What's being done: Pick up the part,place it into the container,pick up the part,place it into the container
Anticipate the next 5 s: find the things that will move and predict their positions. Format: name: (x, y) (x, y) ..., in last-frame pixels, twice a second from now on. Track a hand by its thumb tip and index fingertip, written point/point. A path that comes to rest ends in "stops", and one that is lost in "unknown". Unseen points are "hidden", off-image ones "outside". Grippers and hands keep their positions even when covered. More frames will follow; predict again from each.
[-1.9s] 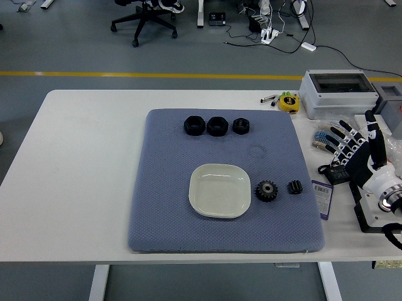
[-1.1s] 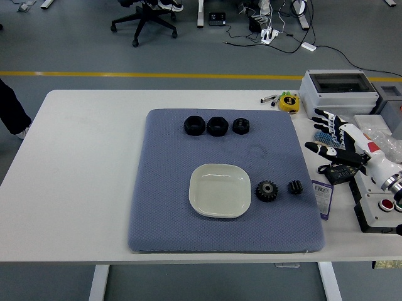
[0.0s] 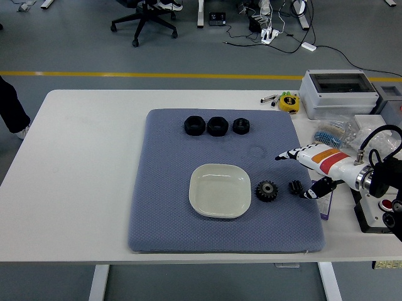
small black gear: (295, 187) (295, 187) (295, 187) (295, 186) (295, 179) (265, 174) (238, 180) (232, 191) (238, 189) stops
five-fingered robot hand: (300, 196)/(276, 159) (295, 201)/(273, 166) (293, 199)/(280, 174) (298, 194)/(288, 179) (298, 187)/(288, 172) (269, 184)/(256, 168) (244, 185)/(227, 162) (238, 193)/(219, 153) (260, 201)/(246, 156) (270, 207)/(259, 169) (269, 204)/(264, 177)

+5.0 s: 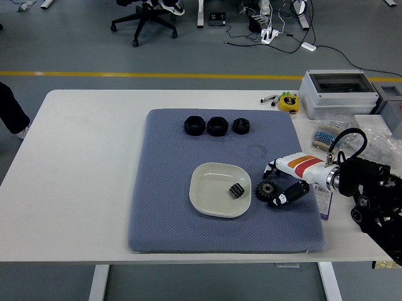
small black gear: (236, 191) (236, 191) (236, 191) (236, 191) (236, 191) (236, 191) hidden (224, 193) stops
large black gear: (266, 191) (266, 193) (264, 189) (264, 174) (246, 171) (221, 177) (210, 194) (210, 200) stops
five-fingered robot hand: (269, 204)/(264, 177) (270, 203)/(266, 181) (269, 199)/(265, 177) (268, 185)/(266, 164) (252, 183)/(246, 160) (228, 189)/(221, 165) (214, 197)/(202, 160) (221, 175)/(217, 131) (269, 146)/(275, 108) (303, 144)/(313, 108) (309, 153)/(312, 112)

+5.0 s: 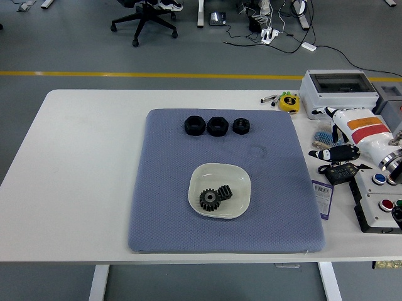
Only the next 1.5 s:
five-fingered robot hand: (309, 153)/(312, 112) (304, 169)/(296, 122) (308, 167)/(292, 122) (309, 168)/(289, 122)

